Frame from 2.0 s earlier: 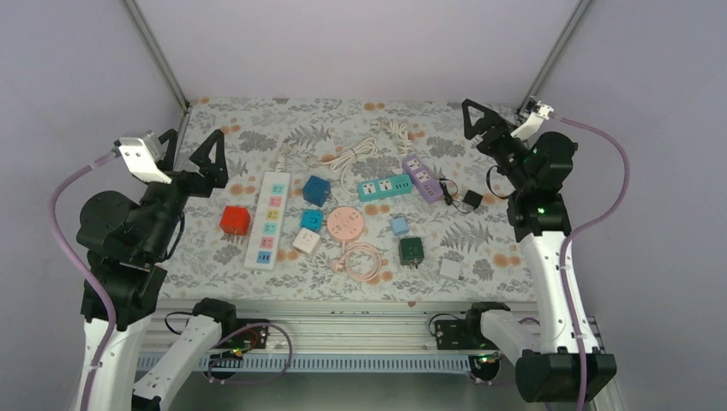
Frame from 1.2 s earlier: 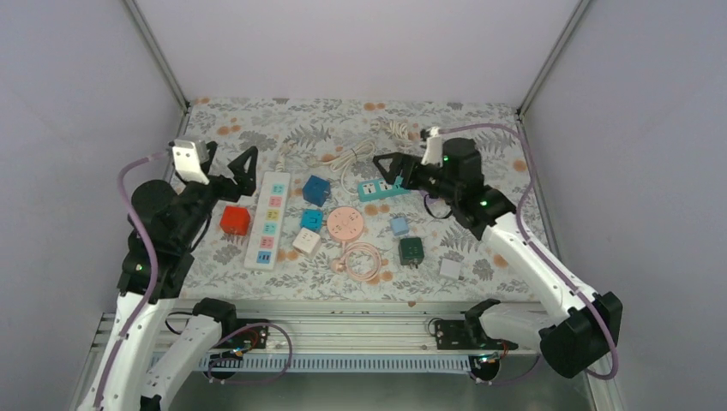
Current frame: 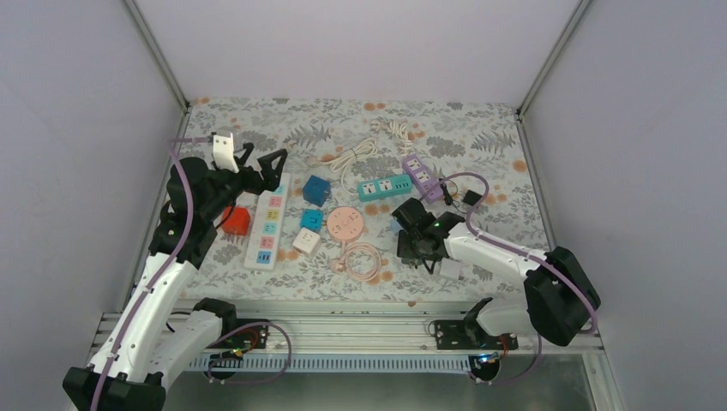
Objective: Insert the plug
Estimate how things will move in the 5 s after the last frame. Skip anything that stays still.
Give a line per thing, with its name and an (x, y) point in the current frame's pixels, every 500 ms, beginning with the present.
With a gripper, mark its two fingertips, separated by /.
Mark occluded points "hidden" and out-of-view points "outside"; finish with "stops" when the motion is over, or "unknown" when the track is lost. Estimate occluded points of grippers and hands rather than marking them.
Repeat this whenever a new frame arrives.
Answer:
dark green cube adapter: (411, 251) (400, 217) (387, 157) (368, 147) (359, 144) (358, 145) (354, 147) (350, 149) (349, 154) (353, 162) (364, 153)
robot's left gripper: (252, 145)/(285, 151) (262, 149)/(292, 155) (306, 148)/(332, 158) (338, 150)/(365, 162) (351, 150)/(375, 158) (352, 147)/(370, 152) (352, 140)/(355, 147) (355, 157)/(348, 158) (354, 162)/(346, 164) (357, 166)/(347, 169) (305, 120)/(325, 126)
robot's right gripper: (403, 247)/(425, 249) (395, 211)/(416, 216) (390, 155)/(404, 166) (373, 142)/(384, 156) (361, 140)/(371, 154) (360, 135)/(380, 153) (386, 153)/(403, 127) (360, 165)/(365, 114) (352, 181)/(343, 135) (351, 181)/(343, 144) (353, 163)/(360, 136)

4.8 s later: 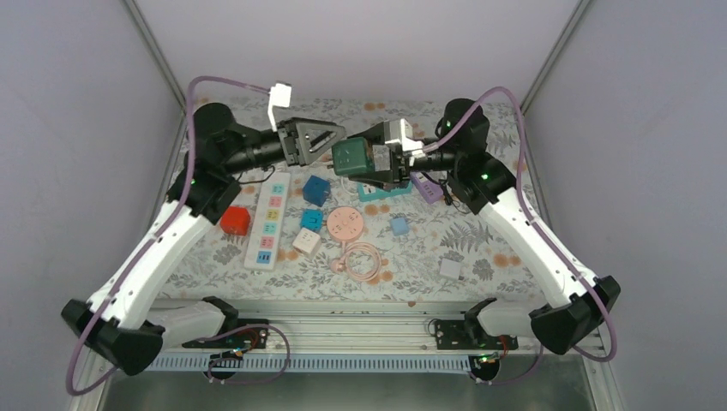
dark green cube adapter: (352, 158) (388, 144) (416, 139) (420, 143) (419, 148) (419, 150) stops
robot's left gripper: (335, 127)/(344, 132) (275, 132)/(308, 134) (276, 142)/(312, 142) (263, 139)/(302, 138) (263, 137)/(301, 136) (264, 139)/(303, 138) (264, 149)/(302, 147) stops
robot's right gripper: (350, 175)/(349, 141) (384, 152)/(401, 140) (417, 140)/(436, 134) (415, 152)/(433, 145) (413, 155)/(430, 148) (413, 160)/(430, 153) stops

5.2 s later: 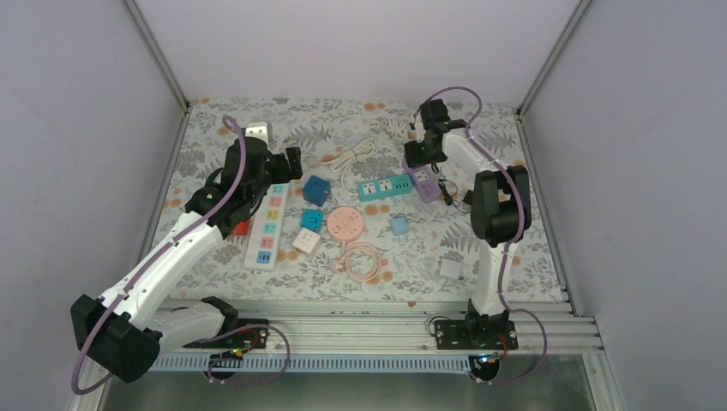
robot's right gripper: (409, 161)/(429, 157) (414, 160)/(434, 156) (414, 154)/(433, 150) (415, 160)/(435, 156) (416, 160)/(436, 157) (419, 165)/(439, 163) (419, 167)/(439, 165) (418, 165)/(438, 163) (418, 162)/(438, 160) (411, 161)/(439, 158) (426, 159)/(454, 161)

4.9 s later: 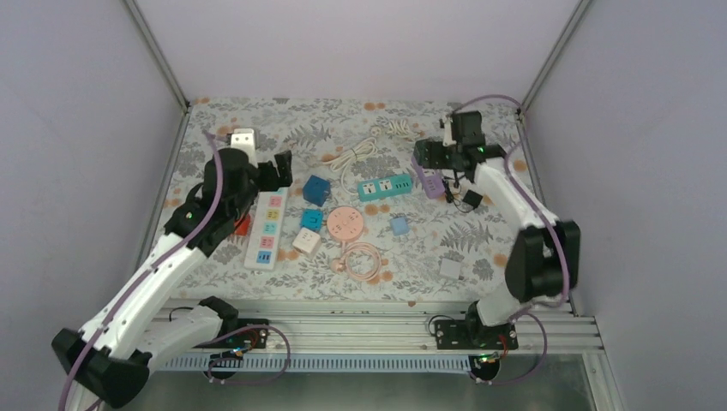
white cube charger: (451, 269) (451, 269) (451, 269) (437, 251) (414, 219) (394, 181) (391, 168) (393, 167) (394, 170) (395, 171) (384, 164)
robot's left gripper: (251, 154)/(290, 153) (254, 159)/(293, 163) (255, 160)/(293, 163) (256, 162)/(293, 163) (278, 168)/(312, 171) (332, 164)/(362, 177) (364, 167)/(392, 180) (386, 168)/(402, 179) (384, 164)/(402, 180) (391, 170)/(405, 184) (382, 166)/(391, 175)
robot's right gripper: (424, 155)/(452, 155) (436, 215)/(466, 232) (440, 244)/(468, 263) (430, 259)/(449, 268) (415, 236)/(430, 247) (393, 159)/(398, 175) (389, 152)/(391, 169) (394, 153)/(396, 170) (397, 155)/(398, 173) (397, 156)/(397, 174) (394, 156)/(408, 176)

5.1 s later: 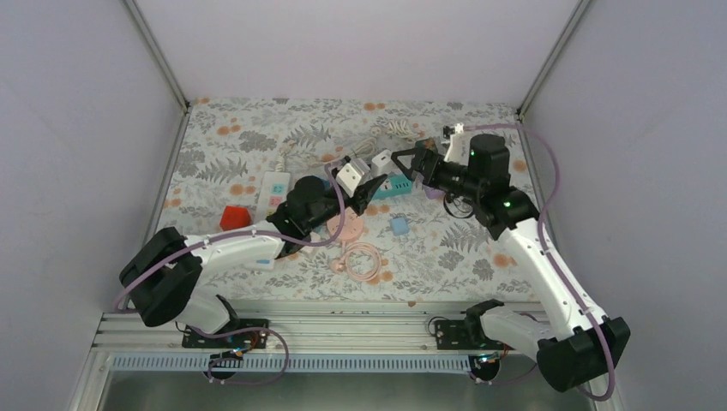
white cube charger: (382, 162) (378, 179) (380, 180) (383, 181) hidden hidden hidden hidden hidden hidden hidden
robot's left gripper: (379, 167)/(387, 176) (386, 180)/(392, 191) (387, 181)/(392, 192) (379, 167)/(397, 194) (312, 155)/(346, 166) (275, 157)/(312, 160) (271, 155)/(309, 158) stops
robot's right gripper: (392, 156)/(414, 164) (390, 171)/(415, 163) (385, 180)/(404, 174) (387, 176)/(401, 173) (425, 148)/(441, 148) (440, 158)/(455, 156) (437, 156)/(451, 153) (432, 161)/(446, 157) (430, 164)/(444, 160) (429, 164)/(444, 160) (423, 166)/(439, 164)

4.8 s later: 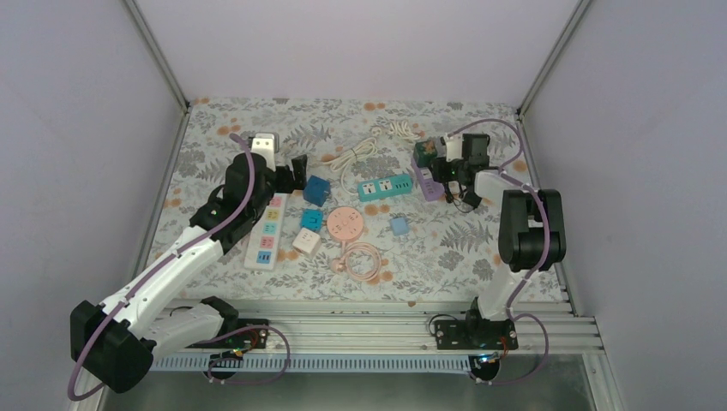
black power adapter with cable: (471, 199) (471, 199) (471, 199) (471, 199) (471, 199) (471, 199) (471, 199) (471, 177) (458, 128) (388, 150) (357, 168)
robot's left gripper: (268, 155)/(305, 156) (267, 154)/(305, 155) (267, 153)/(305, 155) (265, 153)/(303, 155) (263, 152)/(301, 154) (266, 157)/(303, 159) (268, 157)/(305, 160) (274, 159)/(310, 162) (291, 146)/(324, 151) (325, 139)/(346, 146) (349, 156)/(358, 156)
robot's right gripper: (429, 166)/(444, 164) (419, 167)/(435, 165) (418, 167)/(437, 165) (416, 153)/(447, 153) (467, 170)/(494, 186) (469, 192)/(489, 207) (467, 195)/(483, 206) (470, 178)/(486, 188) (452, 117)/(471, 121) (378, 154)/(391, 145) (347, 175)/(355, 160)

